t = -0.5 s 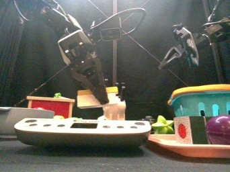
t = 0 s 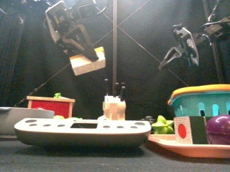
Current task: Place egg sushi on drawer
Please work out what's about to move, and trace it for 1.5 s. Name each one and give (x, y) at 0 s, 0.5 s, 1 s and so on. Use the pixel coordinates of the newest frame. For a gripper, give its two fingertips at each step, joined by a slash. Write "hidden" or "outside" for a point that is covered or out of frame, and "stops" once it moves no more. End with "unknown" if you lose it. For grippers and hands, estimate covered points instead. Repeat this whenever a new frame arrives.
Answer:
egg sushi with yellow top: (88, 61) (69, 59) (59, 72) (49, 84)
left gripper: (96, 60)/(86, 62) (76, 58)/(66, 60) (66, 71)/(56, 72) (57, 84)/(46, 84)

